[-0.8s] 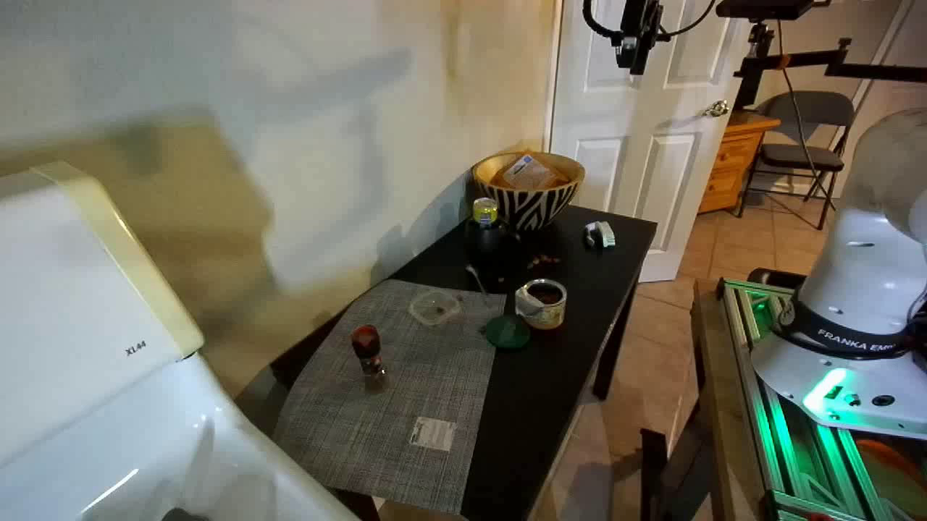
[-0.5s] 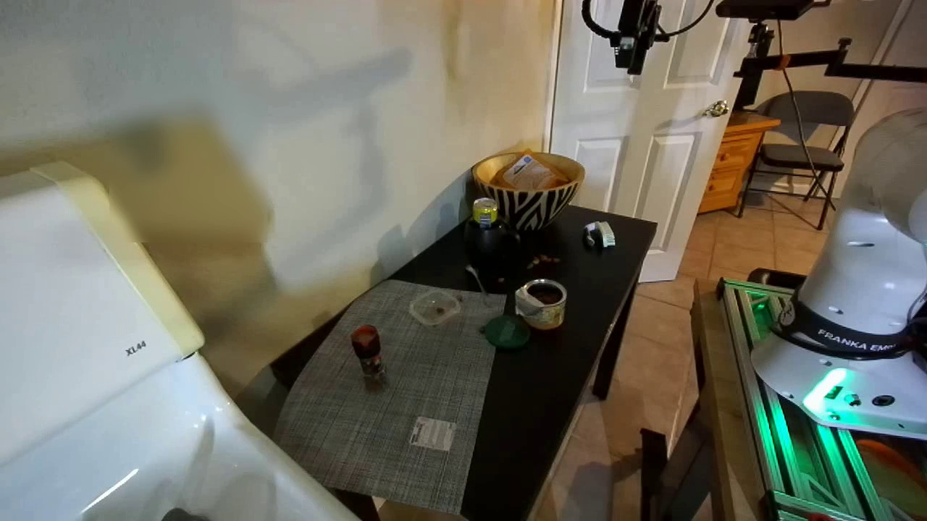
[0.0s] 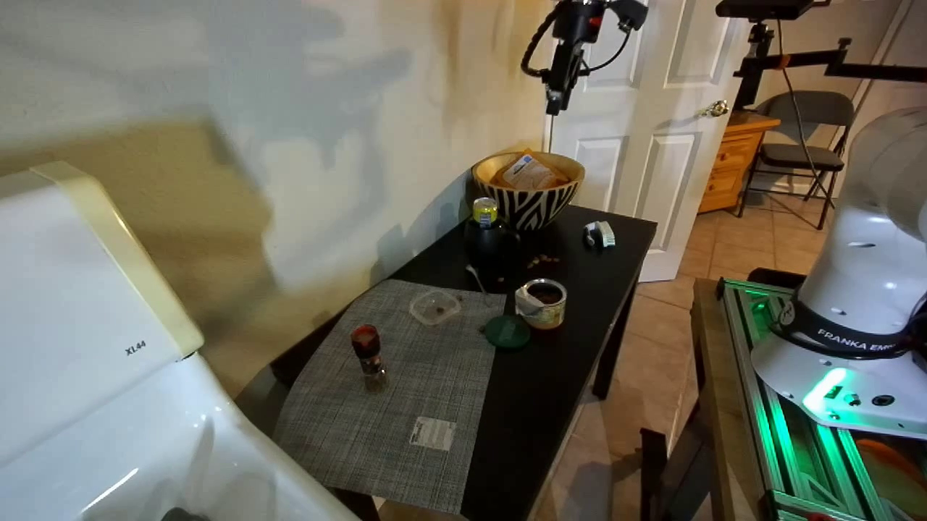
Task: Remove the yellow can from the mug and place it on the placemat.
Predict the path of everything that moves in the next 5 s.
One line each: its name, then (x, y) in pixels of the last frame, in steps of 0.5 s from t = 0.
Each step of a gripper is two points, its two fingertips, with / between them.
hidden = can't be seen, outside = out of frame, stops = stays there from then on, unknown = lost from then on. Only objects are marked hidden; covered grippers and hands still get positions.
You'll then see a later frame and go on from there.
yellow can: (487, 230) (487, 230) (487, 230) (487, 230) (487, 230) (486, 230) (485, 230) (477, 200) (474, 193) (505, 261) (502, 296)
gripper: (561, 110)/(553, 116) (504, 169)/(493, 183) (491, 173)/(479, 187) (500, 194)/(487, 211) (492, 203)/(479, 219) (491, 203)/(479, 219) (488, 206)/(479, 217) (481, 174)/(473, 186) (474, 155)/(470, 166) (503, 232)/(511, 243) (489, 279)/(508, 295)

